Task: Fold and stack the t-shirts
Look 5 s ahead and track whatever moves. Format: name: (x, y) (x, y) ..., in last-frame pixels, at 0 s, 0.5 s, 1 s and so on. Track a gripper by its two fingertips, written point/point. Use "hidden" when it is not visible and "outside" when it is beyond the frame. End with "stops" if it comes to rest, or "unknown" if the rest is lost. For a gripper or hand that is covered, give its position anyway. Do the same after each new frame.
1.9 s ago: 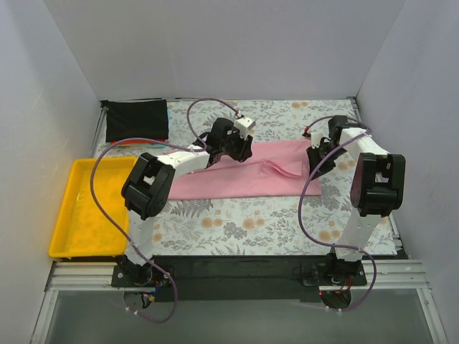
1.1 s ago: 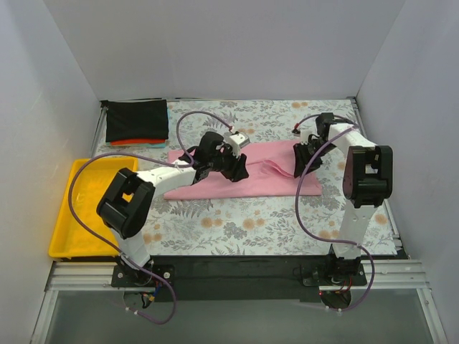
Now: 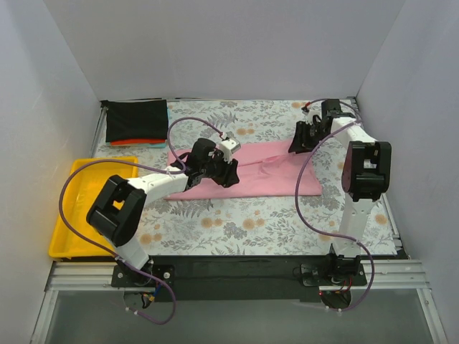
pink t-shirt: (244, 171) (244, 171) (245, 165) (245, 159) (246, 153) (241, 166) (235, 180) (239, 189) (241, 184) (247, 166) (247, 166)
robot's left gripper: (234, 176)/(240, 181) (258, 169)/(260, 171) (264, 166)/(267, 167) (241, 157)/(248, 159) (212, 163)/(217, 170) (205, 163)/(209, 168) (207, 204)/(209, 209) (234, 183)/(237, 187) (225, 163)/(229, 165) (221, 165)/(226, 166) (215, 152)/(224, 168)
robot's right gripper: (289, 151)/(295, 152) (303, 151)/(303, 150) (310, 174)/(311, 174) (310, 170)/(310, 170) (304, 115)/(311, 110) (303, 95)/(316, 87) (293, 142)/(303, 137) (276, 158)/(281, 155) (272, 161)/(274, 160) (268, 135)/(275, 129) (264, 120)/(279, 99)

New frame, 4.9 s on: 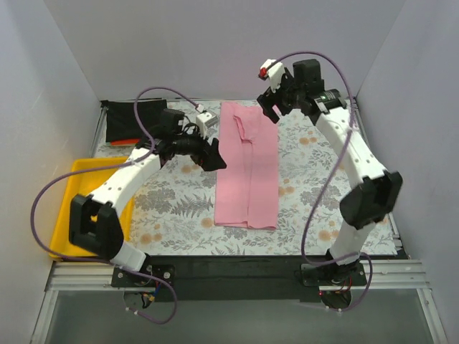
robot's left gripper: (216, 154)/(227, 166) (223, 199)/(225, 208) (227, 215)/(226, 224) (224, 217)/(223, 225) (223, 220)/(222, 223) (222, 219)/(222, 223) (217, 222)/(217, 224) (215, 219)/(214, 233) (217, 216)/(214, 230) (219, 220)/(215, 233) (217, 224)/(216, 229)
robot's right gripper: (264, 113)/(278, 96) (270, 189)/(273, 184) (267, 207)/(270, 204) (271, 210)/(274, 207) (272, 210)/(275, 208) (272, 211)/(275, 208) (273, 210)/(275, 208) (268, 210)/(273, 204) (278, 219)/(278, 204) (276, 231)/(272, 218) (270, 223)/(270, 223)

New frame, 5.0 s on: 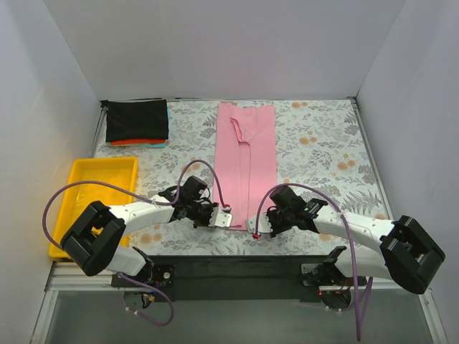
robot's left gripper: (218, 224)/(218, 225) (221, 229)/(221, 230) (221, 195)/(221, 197) (221, 167)/(221, 168) (222, 160)/(222, 161) (221, 157)/(221, 161) (214, 142)/(217, 152) (218, 183)/(220, 192) (218, 192)/(219, 201) stops
robot's right gripper: (270, 222)/(270, 222) (266, 221)/(266, 221) (267, 196)/(267, 196) (267, 170)/(267, 170) (268, 162)/(268, 162) (269, 166)/(267, 157) (268, 138)/(269, 132) (265, 187)/(265, 183) (269, 196)/(269, 192) (270, 196)/(270, 191) (271, 204)/(270, 197)

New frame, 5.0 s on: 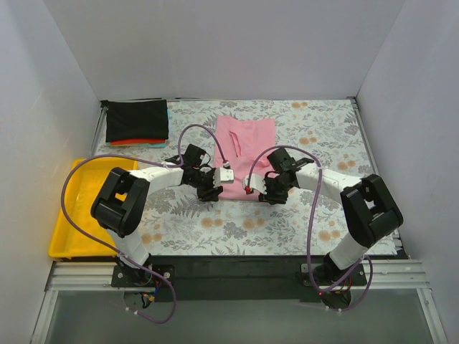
pink t-shirt: (245, 159) (241, 156) (241, 164) (239, 185) (238, 196) (237, 214) (237, 218) (237, 218) (237, 217) (237, 214) (237, 212)
robot's left gripper: (218, 192)/(218, 201) (218, 194)/(218, 196) (218, 189)/(218, 191) (215, 195)/(215, 197) (212, 184)/(212, 185) (211, 204)/(211, 205) (223, 190)/(224, 198) (235, 199)/(236, 208) (237, 204)/(237, 205) (237, 191)/(237, 193) (237, 181)/(237, 182)
robot's right gripper: (271, 204)/(270, 196) (269, 194)/(269, 194) (270, 181)/(270, 181) (269, 197)/(269, 197) (263, 180)/(263, 180) (266, 206)/(266, 206) (253, 182)/(253, 181) (240, 191)/(240, 191) (236, 197)/(236, 197) stops

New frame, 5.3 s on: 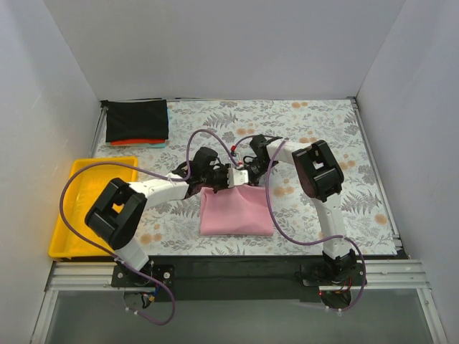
pink t-shirt: (237, 210) (237, 210) (237, 210) (237, 210) (237, 210) (236, 209) (233, 205) (232, 202) (231, 200) (229, 197) (229, 197)
robot's left gripper: (235, 181)/(235, 183) (230, 172)/(232, 182) (210, 179)/(214, 187) (207, 183)/(212, 190) (207, 186)/(211, 192) (209, 186)/(210, 187) (201, 183)/(202, 183) (201, 179)/(202, 180) (199, 177)/(200, 178) (190, 168)/(196, 172) (195, 177)/(202, 178)
robot's right gripper: (236, 199)/(236, 199) (235, 185)/(237, 184) (254, 175)/(258, 167) (261, 185)/(264, 178) (263, 190)/(265, 185) (264, 187)/(264, 187) (267, 183)/(267, 183) (263, 177)/(263, 177) (261, 181)/(261, 181) stops

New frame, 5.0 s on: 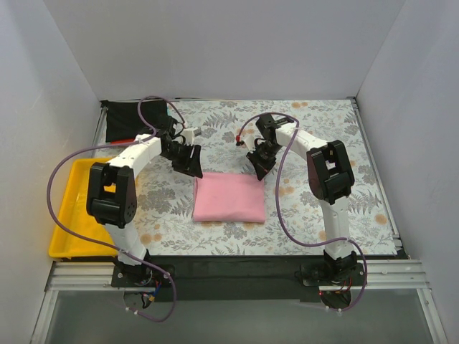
pink t-shirt: (229, 197) (229, 197) (228, 197) (229, 193) (229, 187) (230, 182) stops
robot's left gripper: (195, 175)/(202, 176) (196, 185)/(201, 185) (197, 187)/(198, 187) (192, 187)/(193, 187) (190, 173)/(199, 173) (205, 172)/(215, 169) (222, 196)/(232, 187) (211, 204)/(220, 191) (199, 182)/(211, 176) (164, 156)/(180, 147) (161, 171)/(177, 159)
robot's right gripper: (259, 179)/(259, 179) (259, 179)/(259, 179) (260, 179)/(260, 179) (259, 174)/(259, 174) (256, 157)/(263, 148) (244, 169)/(253, 161) (230, 193)/(238, 195) (241, 199)/(248, 205) (246, 180)/(253, 177) (225, 191)/(232, 173) (211, 212)/(212, 202)

